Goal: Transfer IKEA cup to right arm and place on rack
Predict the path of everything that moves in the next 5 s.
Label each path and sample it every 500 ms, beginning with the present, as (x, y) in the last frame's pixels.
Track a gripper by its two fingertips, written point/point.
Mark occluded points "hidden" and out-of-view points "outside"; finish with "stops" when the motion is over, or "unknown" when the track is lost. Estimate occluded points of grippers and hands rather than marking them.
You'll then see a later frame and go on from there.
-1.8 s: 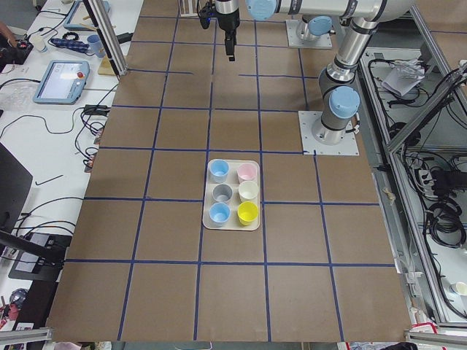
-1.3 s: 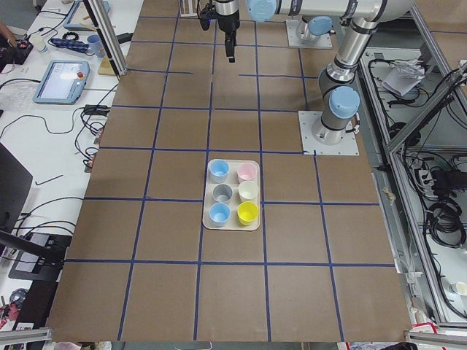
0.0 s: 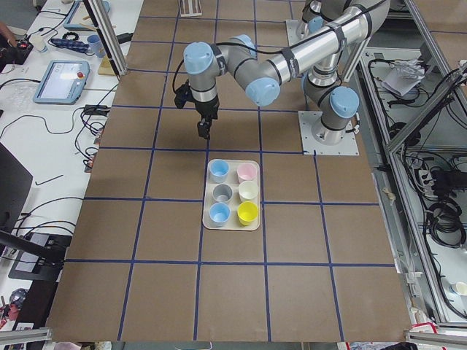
light blue plastic cup: (219, 171) (219, 171) (219, 171) (219, 171) (219, 171) (218, 168) (212, 152) (206, 137) (205, 92) (212, 57) (225, 28)
robot's left gripper: (208, 139)/(215, 121) (209, 167)/(221, 149) (207, 176)/(219, 160) (208, 180)/(219, 165) (209, 182)/(221, 167) (213, 179)/(218, 173) (212, 171)/(213, 171) (200, 142)/(200, 141) (198, 95)/(199, 94) (207, 66)/(207, 65) (220, 36)/(220, 35)

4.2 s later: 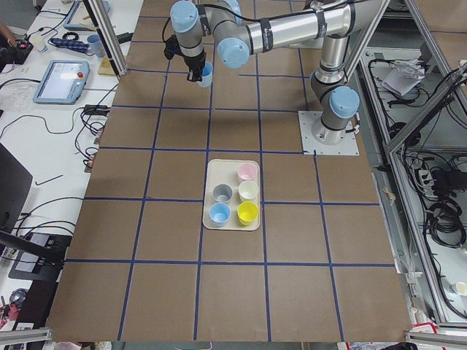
light blue plastic cup: (205, 74) (217, 46) (225, 26) hidden hidden hidden hidden hidden hidden hidden hidden
robot's left gripper: (200, 81)/(201, 81) (212, 55)/(212, 55) (226, 23)/(226, 23) outside outside outside outside stops

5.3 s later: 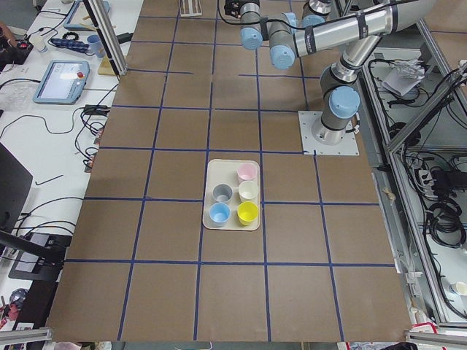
robot's left gripper: outside outside outside outside outside (240, 24)/(238, 1) (233, 55)/(230, 34) (237, 74)/(235, 58) (240, 73)/(239, 59) stops

